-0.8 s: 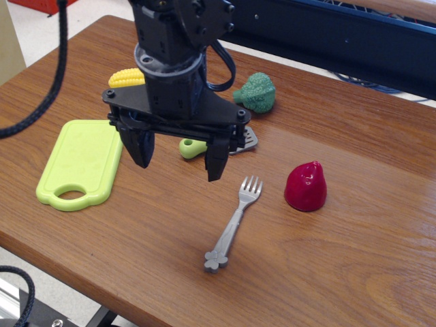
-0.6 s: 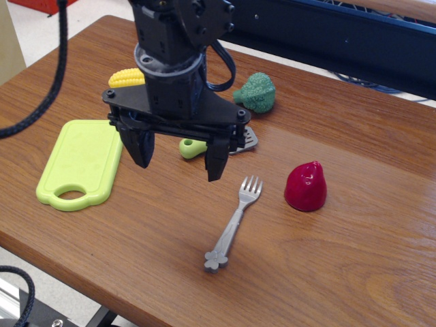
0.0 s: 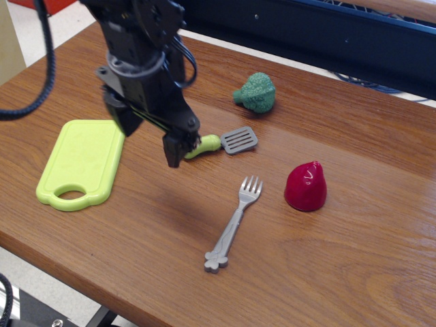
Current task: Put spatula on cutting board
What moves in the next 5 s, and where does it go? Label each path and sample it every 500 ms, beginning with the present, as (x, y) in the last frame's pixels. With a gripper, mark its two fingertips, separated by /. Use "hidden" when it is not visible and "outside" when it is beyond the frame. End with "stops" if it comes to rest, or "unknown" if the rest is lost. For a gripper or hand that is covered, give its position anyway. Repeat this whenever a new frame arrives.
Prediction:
green-handled gray spatula: (219, 143) (219, 143) (219, 143) (219, 143) (219, 143) (207, 140) (153, 134) (103, 134) (94, 146) (93, 151) (93, 151)
black robot gripper: (127, 136)/(174, 167) (143, 125)/(166, 161) (160, 129)/(181, 162) (177, 139)/(199, 171) (189, 146)/(205, 168) (180, 146)/(195, 161) (131, 143)/(150, 154) (83, 146)/(108, 155) (74, 160)/(99, 167) (70, 167)/(101, 173) (67, 140)/(115, 143)

